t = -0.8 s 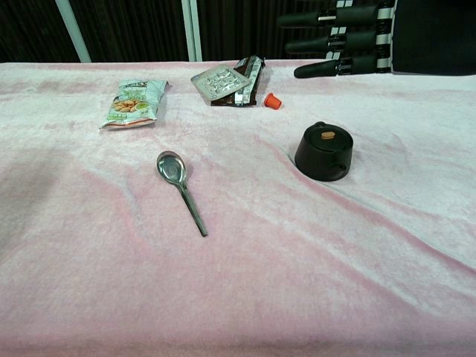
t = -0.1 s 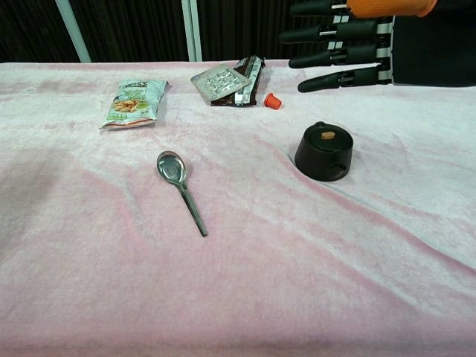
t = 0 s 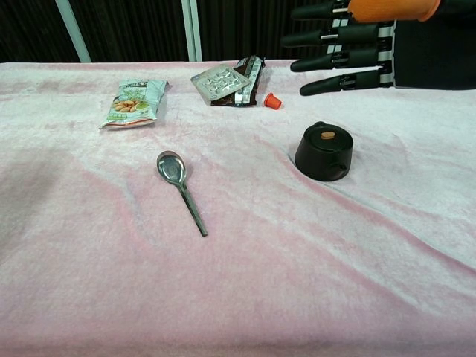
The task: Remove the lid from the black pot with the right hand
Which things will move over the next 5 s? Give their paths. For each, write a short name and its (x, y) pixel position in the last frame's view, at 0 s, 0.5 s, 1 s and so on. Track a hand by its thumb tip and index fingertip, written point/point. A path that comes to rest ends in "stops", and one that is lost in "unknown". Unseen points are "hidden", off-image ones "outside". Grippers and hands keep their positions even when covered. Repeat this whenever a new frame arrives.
black pot lid with wooden knob: (328, 139) (328, 139) (328, 139) (328, 139) (328, 139) (328, 139) (328, 139) (328, 139) (326, 133) (353, 106) (406, 143)
five-fingered robot hand with orange thumb: (350, 9)/(292, 14) (355, 45)/(306, 25) (365, 82)/(330, 51) (361, 107)/(342, 89) (348, 122)/(337, 112) (337, 134)/(329, 124) (329, 139)/(325, 131) (324, 138)/(323, 132) (322, 128)/(322, 123) (349, 99)/(349, 94) (402, 137)/(401, 132)

